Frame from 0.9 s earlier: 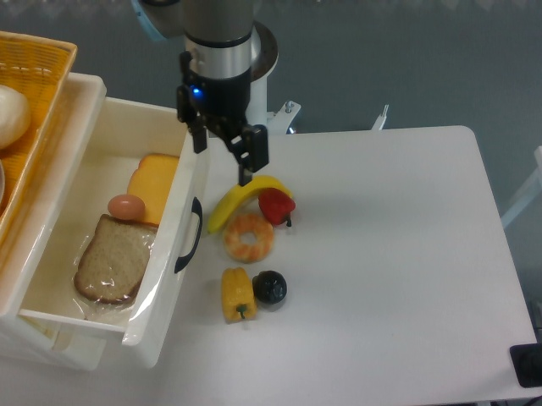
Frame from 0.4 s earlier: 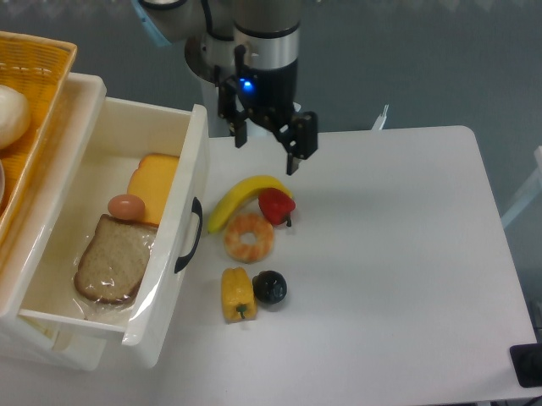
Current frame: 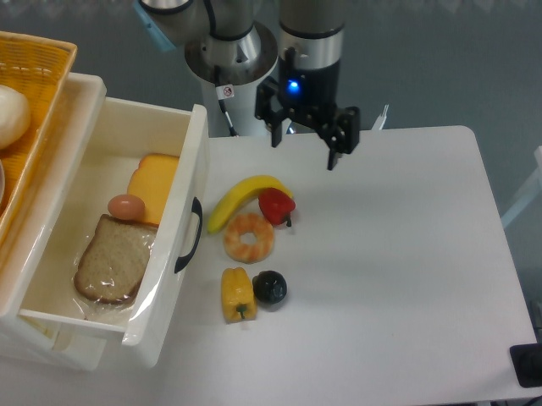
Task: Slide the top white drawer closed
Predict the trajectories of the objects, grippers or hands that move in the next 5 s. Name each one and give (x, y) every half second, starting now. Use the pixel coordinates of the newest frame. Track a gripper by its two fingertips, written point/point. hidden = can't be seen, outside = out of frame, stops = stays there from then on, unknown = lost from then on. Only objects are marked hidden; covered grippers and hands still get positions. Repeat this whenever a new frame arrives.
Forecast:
top white drawer with black handle: (120, 227) (120, 227) (120, 227) (120, 227) (120, 227) (120, 227) (120, 227) (120, 227) (115, 226) (105, 224) (92, 220)
brown egg: (126, 206) (126, 206) (126, 206) (126, 206) (126, 206) (126, 206) (126, 206) (126, 206) (120, 205) (105, 203) hidden
wrapped brown bread slice: (113, 261) (113, 261) (113, 261) (113, 261) (113, 261) (113, 261) (113, 261) (113, 261) (107, 259) (91, 256) hidden
orange toast slice: (156, 189) (156, 189) (156, 189) (156, 189) (156, 189) (156, 189) (156, 189) (156, 189) (150, 188) (136, 185) (116, 182)
gripper: (329, 165)/(278, 144) (370, 184)/(317, 166) (377, 207)/(325, 197) (353, 234)/(304, 231) (319, 256)/(272, 250) (285, 268)/(240, 259) (265, 271)/(219, 259) (259, 271)/(213, 259) (252, 272)/(205, 259) (236, 270)/(188, 254) (211, 268)/(164, 249)

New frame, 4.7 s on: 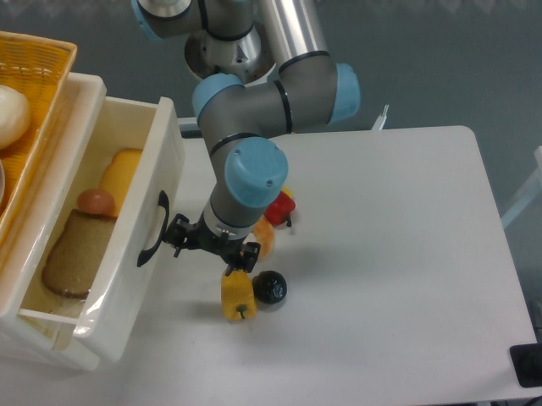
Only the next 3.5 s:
top white drawer with black handle: (99, 222) (87, 218) (76, 215) (72, 213) stops
orange toast slice: (127, 184) (107, 180) (90, 178) hidden hidden hidden hidden hidden
gripper: (226, 269)/(178, 252) (198, 268)/(152, 248) (185, 271)/(138, 248) (176, 272)/(130, 248) (172, 271)/(126, 247) (223, 274)/(179, 246) (289, 259)/(252, 222) (347, 223)/(313, 186)

